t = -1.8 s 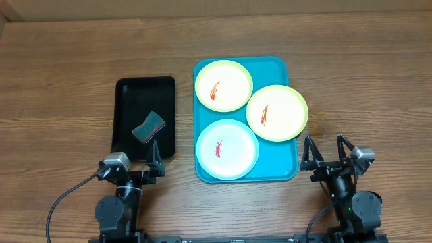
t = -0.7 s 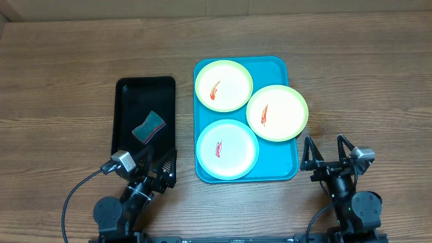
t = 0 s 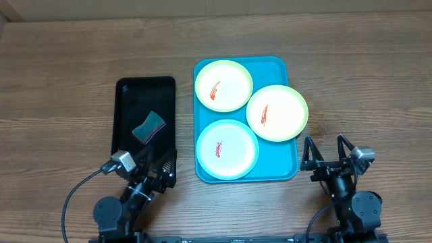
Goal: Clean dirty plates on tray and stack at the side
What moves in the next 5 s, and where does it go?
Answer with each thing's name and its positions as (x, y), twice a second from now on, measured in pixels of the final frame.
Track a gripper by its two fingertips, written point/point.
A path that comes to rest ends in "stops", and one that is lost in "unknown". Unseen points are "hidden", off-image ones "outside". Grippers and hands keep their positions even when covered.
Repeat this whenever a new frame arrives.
left gripper: (150, 144)/(175, 149) (150, 144)/(175, 149) (150, 144)/(175, 149) (150, 144)/(175, 149) (150, 144)/(175, 149) (149, 139)/(171, 147) (147, 124)/(161, 143) (145, 110)/(150, 138) (147, 101)/(156, 128) (146, 99)/(155, 126) (138, 100)/(145, 125)
right gripper: (308, 136)/(340, 135) (308, 136)/(340, 135) (308, 136)/(340, 135) (308, 136)/(340, 135) (308, 136)/(340, 135) (307, 135)/(332, 129) (305, 132)/(311, 115) (303, 128)/(290, 101) (288, 140)/(275, 127) (262, 161)/(257, 148) (269, 155)/(263, 142)

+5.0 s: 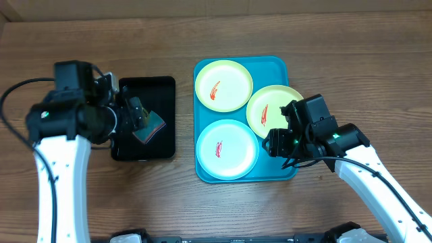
green and pink sponge: (149, 127) (149, 127) (149, 127) (149, 127) (151, 129) (154, 134) (155, 137) (154, 136) (151, 131) (153, 128) (160, 128)
left gripper: (138, 100)/(145, 125) (151, 113)/(146, 136) (153, 116)/(147, 136) (154, 119)/(149, 135) (154, 122)/(150, 135) (156, 125)/(152, 136) (157, 129)/(153, 139) (156, 129)/(153, 139) (153, 123)/(150, 134) (154, 120)/(152, 131) (161, 121)/(158, 132)
right gripper: (269, 155)/(263, 142) (269, 155)/(263, 144) (268, 156)/(262, 144) (267, 156)/(261, 144) (267, 156)/(261, 144) (267, 156)/(261, 144) (268, 155)/(262, 143) (268, 154)/(263, 142) (268, 154)/(264, 144) (264, 153)/(261, 144) (261, 151)/(258, 143)

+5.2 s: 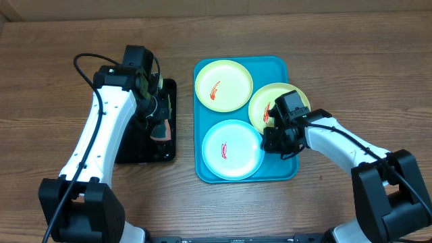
light blue plate: (233, 150) (236, 149) (237, 143) (238, 144) (238, 144) (240, 143) (241, 144) (241, 145) (242, 145) (243, 142) (242, 145)
green and pink sponge: (161, 128) (170, 127) (208, 125) (234, 144) (218, 148) (237, 140) (232, 139) (243, 146) (232, 154) (234, 137) (240, 142)
yellow plate with red smear: (279, 111) (281, 107) (284, 105) (284, 105) (284, 105) (286, 103) stops
left gripper: (161, 121)/(159, 132) (171, 120)/(168, 130) (210, 119)/(206, 129) (236, 138)/(232, 146) (220, 142)/(217, 152) (240, 136)/(236, 144) (235, 134)/(230, 142) (246, 141)/(242, 150) (234, 148)/(229, 158) (237, 132)/(232, 140) (242, 138)/(238, 146)

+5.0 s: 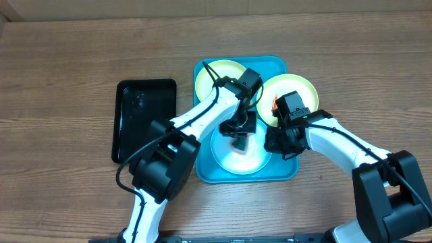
light blue plate: (242, 145) (241, 145) (241, 144) (241, 141) (241, 138) (231, 133) (176, 122) (145, 105) (128, 101) stops
green and pink sponge: (240, 142) (229, 135) (215, 129) (194, 131) (172, 133) (155, 135) stops
left gripper: (242, 138)/(238, 146) (230, 130)/(227, 139) (215, 121)/(213, 131) (188, 107)/(189, 120) (161, 93)/(166, 109) (127, 84)/(138, 103) (66, 97)/(90, 117) (68, 98)/(91, 120) stops
right gripper: (267, 148)/(265, 142) (267, 148)/(265, 142) (266, 147)/(264, 140) (266, 141)/(263, 134) (265, 135)/(262, 128) (253, 127)/(250, 120) (198, 115)/(196, 108) (165, 96)/(162, 90) (140, 99)/(138, 92) (131, 110)/(128, 103) (131, 110)/(128, 103)

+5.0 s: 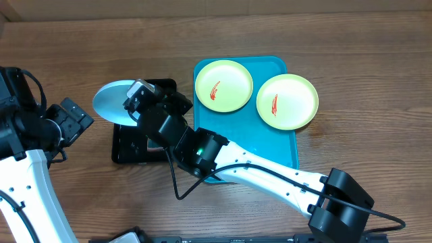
light blue plate: (127, 103) (128, 101) (160, 102) (289, 61) (350, 71) (348, 112) (341, 113) stops
left gripper: (69, 99)/(92, 121) (69, 99)/(92, 121) (69, 99)/(92, 121) (69, 99)/(92, 121) (69, 99)/(92, 121) (69, 99)/(92, 121) (69, 98)/(92, 119) (83, 92)/(105, 113) (148, 94)/(157, 116) (178, 101)/(180, 122) (185, 106)/(186, 126)
right gripper: (131, 110)/(128, 103) (132, 108)/(130, 101) (176, 93)/(174, 87) (311, 68)/(312, 62) (372, 87)/(372, 80) (367, 126)/(365, 119) (358, 125)/(354, 118) (350, 124)/(337, 111) (332, 128)/(319, 115) (323, 130)/(309, 117) (321, 130)/(307, 117)

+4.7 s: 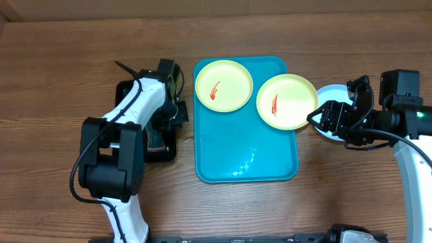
green and pink sponge: (155, 135) (162, 136) (167, 137) stops
black tray: (144, 121) (152, 122) (157, 122) stops
left gripper: (181, 105)/(182, 126) (188, 106)/(188, 127) (195, 108)/(193, 128) (200, 101)/(199, 121) (205, 93)/(204, 114) (199, 101)/(196, 122) (199, 105)/(198, 126) (201, 105)/(200, 125) (204, 88)/(205, 109) (184, 69)/(189, 94) (151, 58)/(160, 87)
right gripper: (321, 130)/(307, 117) (321, 130)/(307, 117) (321, 130)/(307, 117) (321, 130)/(307, 117) (321, 130)/(307, 118) (321, 130)/(308, 118) (321, 130)/(308, 118) (321, 129)/(308, 116) (319, 122)/(306, 108) (302, 117)/(293, 104) (296, 108)/(294, 97)

